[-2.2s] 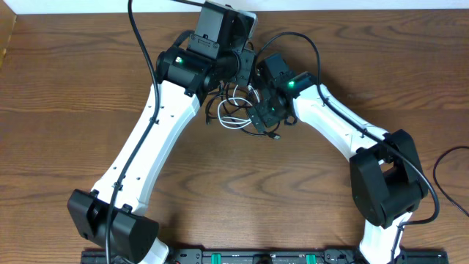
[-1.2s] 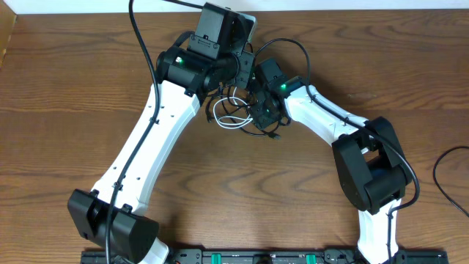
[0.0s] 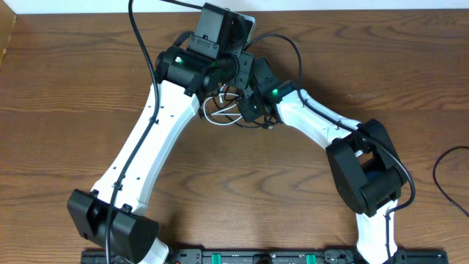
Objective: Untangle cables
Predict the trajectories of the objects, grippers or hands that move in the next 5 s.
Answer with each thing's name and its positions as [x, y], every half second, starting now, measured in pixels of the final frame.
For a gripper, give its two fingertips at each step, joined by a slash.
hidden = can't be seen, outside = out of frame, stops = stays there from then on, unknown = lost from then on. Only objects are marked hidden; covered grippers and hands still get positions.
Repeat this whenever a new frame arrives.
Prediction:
white cable: [226, 106] [246, 105] [293, 91] [345, 96] [378, 115] [382, 115] [352, 90] [346, 67] [338, 70] [315, 87] [298, 107]
black USB cable: [234, 100] [240, 100] [257, 101] [259, 103] [269, 111] [275, 117] [271, 114] [267, 110] [260, 102] [255, 97] [254, 97]
robot's left gripper: [245, 64]/[246, 64] [244, 64]/[245, 65] [242, 64]/[243, 64] [240, 66]/[242, 66] [240, 66]/[242, 66] [238, 65]/[239, 65] [233, 64]/[234, 64] [227, 57]/[228, 58] [217, 48]/[219, 49] [217, 54]/[218, 55] [217, 54]/[218, 55]
robot's right gripper: [246, 105]/[246, 105] [268, 95]/[268, 95] [346, 20]/[346, 20] outside outside outside outside outside [440, 7]/[440, 7] [346, 44]/[386, 44] [282, 80]/[314, 69]

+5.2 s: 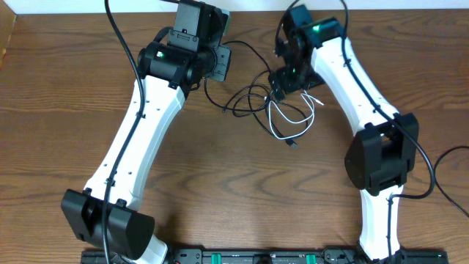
white cable: [292, 114] [292, 113] [292, 112] [291, 111] [291, 110] [291, 109] [289, 109] [286, 107] [307, 97] [344, 84] [333, 93]
robot's right gripper: [278, 97]/[309, 86] [282, 92]/[314, 79] [287, 88]/[316, 78] [286, 105]/[313, 95] [285, 103]/[312, 93] [286, 95]/[314, 90] [290, 100]/[314, 98] [303, 101]/[303, 101] [344, 27]/[344, 27] [449, 1]/[449, 1] [401, 33]/[401, 33]

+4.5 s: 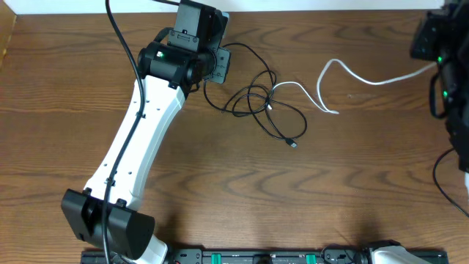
white cable: [344, 84] [333, 93] [314, 98] [294, 103] [287, 105] [288, 106] [288, 106] [282, 104] [283, 93] [315, 61] [370, 91]
robot's right gripper: [449, 1]/[449, 1] [401, 33]/[401, 33] [296, 79]/[296, 79] [287, 78]/[287, 78] [286, 74]/[303, 67] [285, 94]/[300, 88] [281, 83]/[294, 78] [276, 93]/[294, 86] [287, 93]/[287, 93] outside outside

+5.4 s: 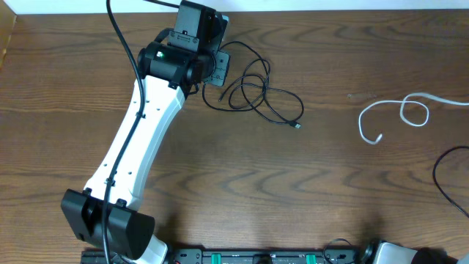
white cable: [410, 113] [455, 131] [455, 132] [449, 144] [441, 144] stops
black USB cable: [251, 89] [251, 89] [251, 89] [251, 89] [251, 90] [252, 91] [253, 93] [250, 100] [249, 102] [249, 106] [310, 80]
robot's left gripper: [215, 61]/[216, 62] [215, 62]/[216, 62] [215, 62]/[216, 62] [215, 62]/[216, 62] [215, 62]/[216, 62] [214, 61]/[218, 62] [218, 67]/[222, 68] [214, 70]/[233, 77] [213, 72]/[233, 79] [212, 76]/[232, 83] [211, 76]/[232, 83]
robot's right gripper: outside outside outside outside outside [385, 38]/[423, 45] [281, 85]/[317, 74] [265, 96]/[295, 84] [255, 97]/[279, 87] [263, 98]/[263, 98] [300, 47]/[300, 47]

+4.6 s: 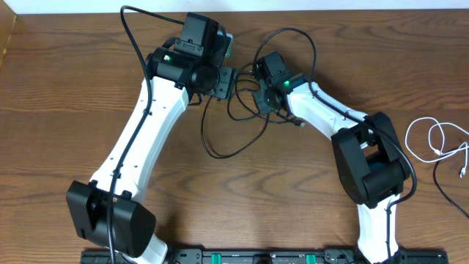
black USB cable: [250, 109] [332, 69] [381, 45] hidden hidden [466, 201] hidden [466, 204] hidden hidden hidden
robot's left gripper: [211, 77]/[232, 84] [211, 75]/[232, 82] [211, 75]/[232, 83] [211, 76]/[232, 84] [210, 77]/[232, 85] [210, 78]/[231, 86] [210, 71]/[234, 80] [206, 47]/[231, 56] [195, 43]/[206, 45] [94, 90]/[97, 90] [43, 187]/[61, 182]
robot's right gripper: [267, 99]/[267, 99] [335, 27]/[335, 27] outside outside outside outside [411, 2]/[461, 9] [295, 44]/[328, 35] [327, 32]/[339, 30] [418, 72]/[418, 72] outside

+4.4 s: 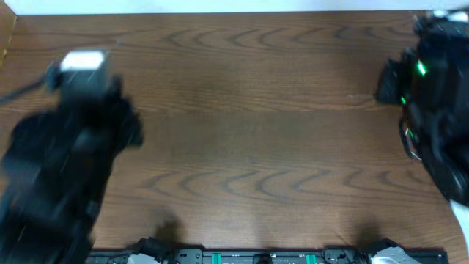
robot's left gripper: [118, 70]/[121, 70] [49, 170]/[61, 167] [23, 220]/[79, 205] [25, 220]/[81, 204] [49, 233]/[102, 218] [58, 259]/[110, 246] [58, 259]/[110, 246] [58, 259]/[110, 246] [58, 259]/[110, 246] [58, 259]/[110, 246] [54, 253]/[109, 239]
robot's right gripper: [407, 57]/[407, 57] outside [429, 142]/[466, 168] [422, 144]/[462, 171] [420, 149]/[461, 176] [412, 124]/[430, 146] [414, 137]/[430, 158] [377, 140]/[411, 154] [361, 144]/[402, 150] stops

